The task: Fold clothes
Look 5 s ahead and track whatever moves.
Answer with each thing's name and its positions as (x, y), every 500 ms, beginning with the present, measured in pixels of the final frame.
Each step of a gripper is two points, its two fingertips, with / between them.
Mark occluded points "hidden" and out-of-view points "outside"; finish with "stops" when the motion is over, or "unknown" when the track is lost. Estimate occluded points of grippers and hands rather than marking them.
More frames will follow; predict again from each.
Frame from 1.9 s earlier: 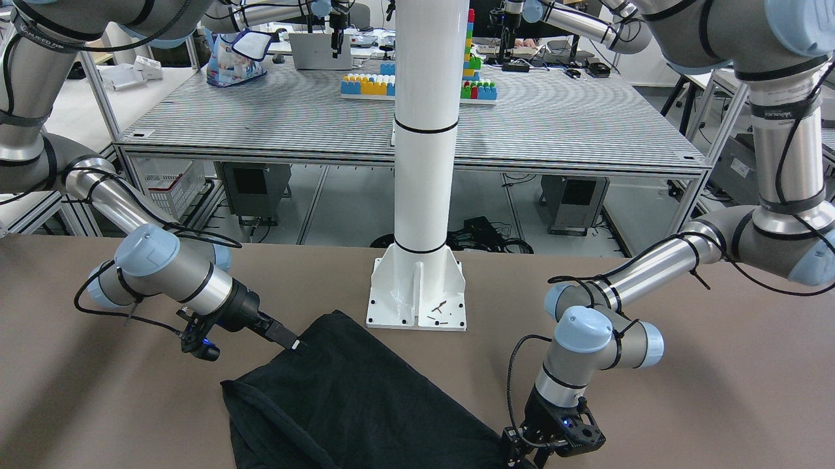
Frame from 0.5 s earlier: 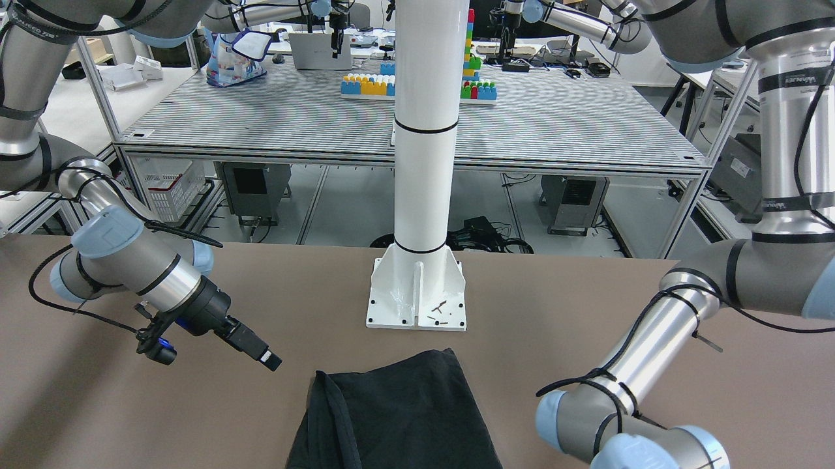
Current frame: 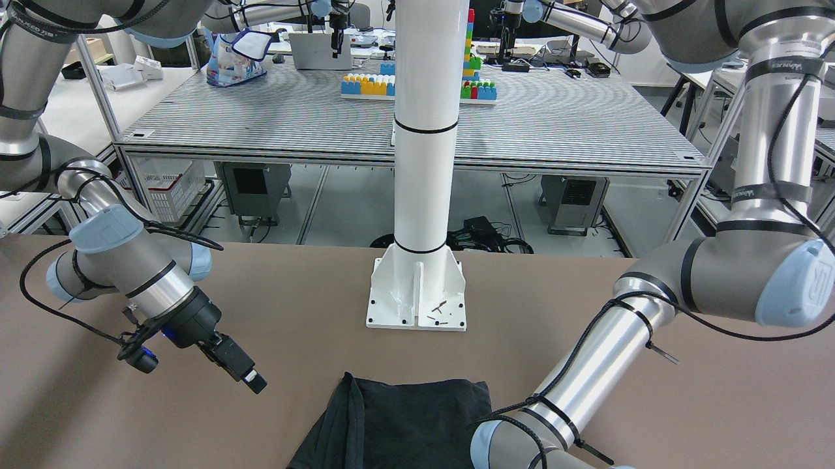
black garment: (395, 429) (398, 429) (401, 430) (403, 430) (403, 430) (403, 430) (403, 430) (389, 423) (379, 415) stops
left gripper: (260, 391)/(264, 384) (285, 391)/(299, 383) (311, 392)/(335, 382) (336, 390)/(367, 381) (356, 379)/(373, 379) (356, 380)/(367, 380) (355, 382)/(361, 382) (328, 363)/(334, 363) (317, 350)/(322, 350) (304, 366)/(334, 358) (295, 387)/(341, 375)

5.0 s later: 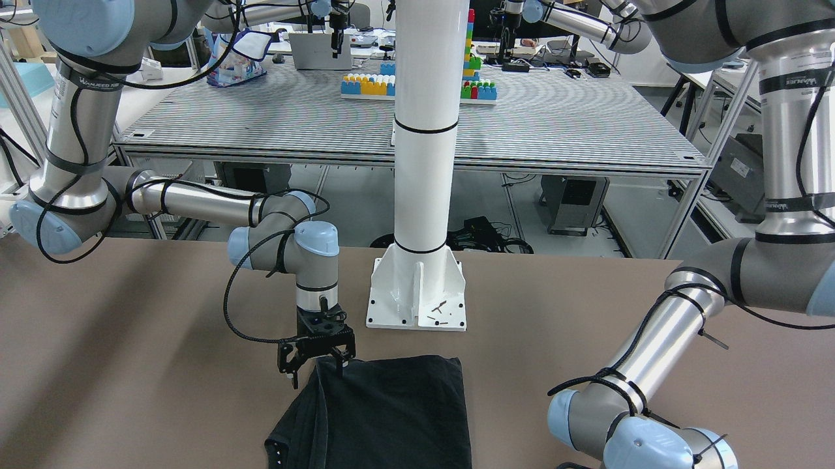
black garment: (378, 416) (378, 416) (378, 416) (378, 416) (376, 415) (365, 415) (358, 414) (353, 414) (350, 414) stops
left gripper: (295, 387)/(341, 375) (282, 399)/(330, 388) (275, 410)/(325, 399) (279, 417)/(328, 407) (277, 426)/(326, 416) (253, 444)/(303, 432) (232, 458)/(284, 447) (213, 466)/(269, 459) (221, 468)/(277, 466) (235, 468)/(290, 468) outside

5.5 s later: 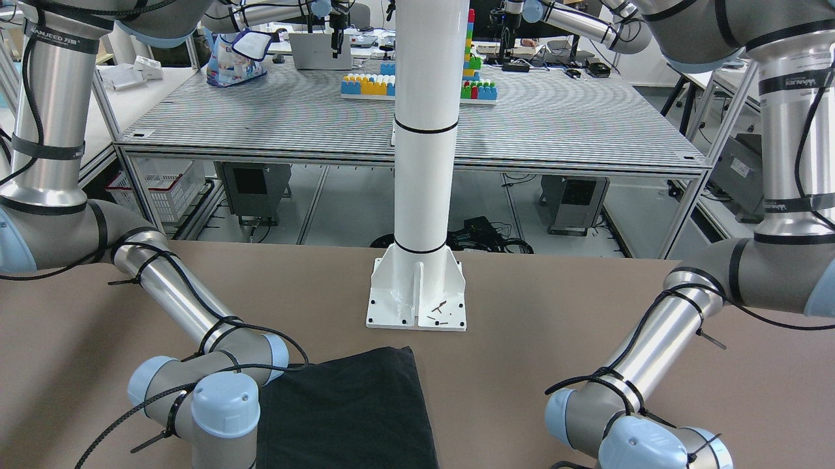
left gripper: outside outside outside (203, 460)/(248, 462) (249, 405)/(286, 416) (259, 395)/(290, 404) (270, 386)/(293, 392) (279, 378)/(296, 381) (282, 376)/(295, 379) (284, 375)/(293, 377) (294, 368)/(300, 369)

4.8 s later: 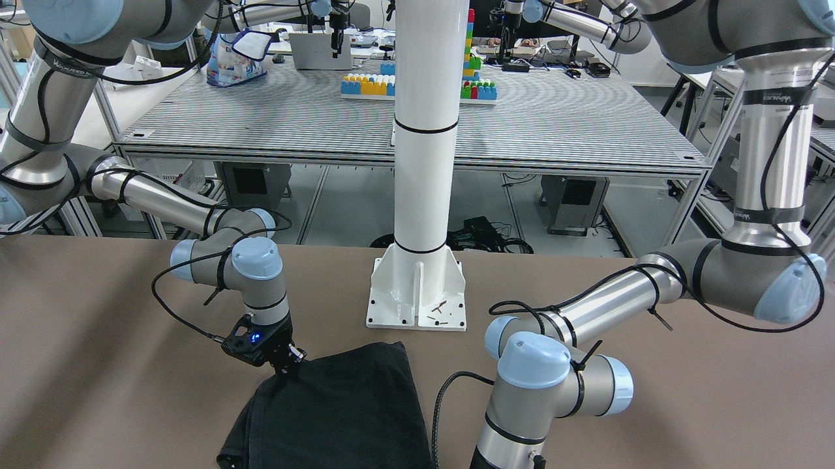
black garment: (334, 414) (345, 411) (356, 408) (367, 405) (368, 405) (368, 404) (368, 409) (367, 417) (367, 426) (343, 448) (328, 460)
left gripper: (286, 374)/(292, 375) (303, 361)/(309, 361) (319, 348)/(326, 347) (336, 335)/(343, 334) (338, 333)/(344, 332) (338, 332)/(344, 331) (328, 343)/(335, 342) (310, 365)/(316, 363) (292, 386)/(298, 383) outside outside
right gripper: outside outside outside (447, 358)/(476, 365) (446, 351)/(466, 355) (445, 343)/(455, 345) (447, 350)/(452, 352) (451, 373)/(457, 375) (455, 395)/(461, 398) outside outside

